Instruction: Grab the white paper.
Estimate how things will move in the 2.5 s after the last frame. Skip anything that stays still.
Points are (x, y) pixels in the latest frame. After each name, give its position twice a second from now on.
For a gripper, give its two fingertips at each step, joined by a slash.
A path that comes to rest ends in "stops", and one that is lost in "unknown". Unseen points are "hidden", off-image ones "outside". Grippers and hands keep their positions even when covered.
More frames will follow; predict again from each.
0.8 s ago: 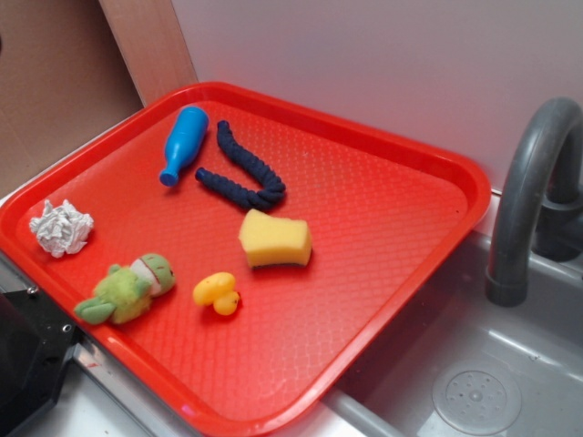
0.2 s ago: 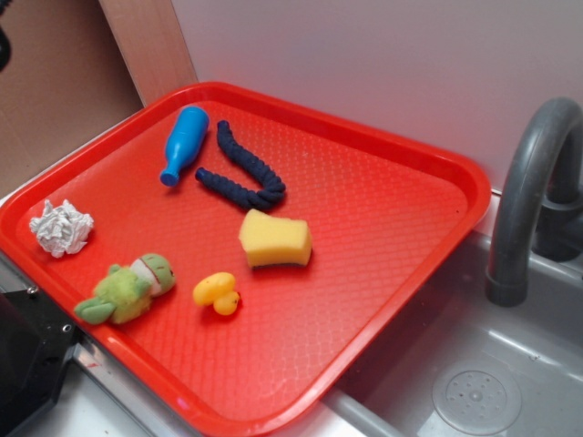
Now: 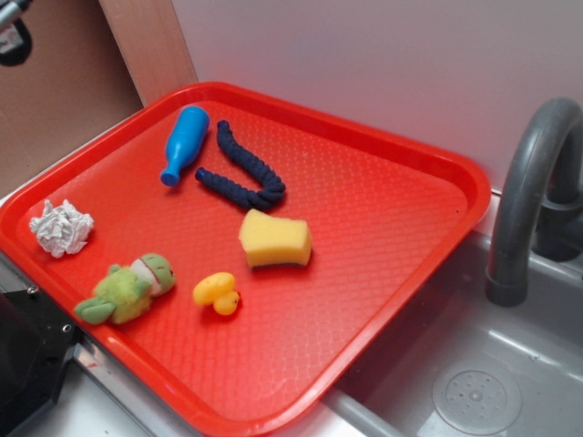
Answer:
robot's right gripper: outside/(11, 50) outside/(39, 81) (2, 117)/(50, 141) (23, 166)/(69, 196) (36, 197)/(75, 228) (48, 227)/(78, 250)

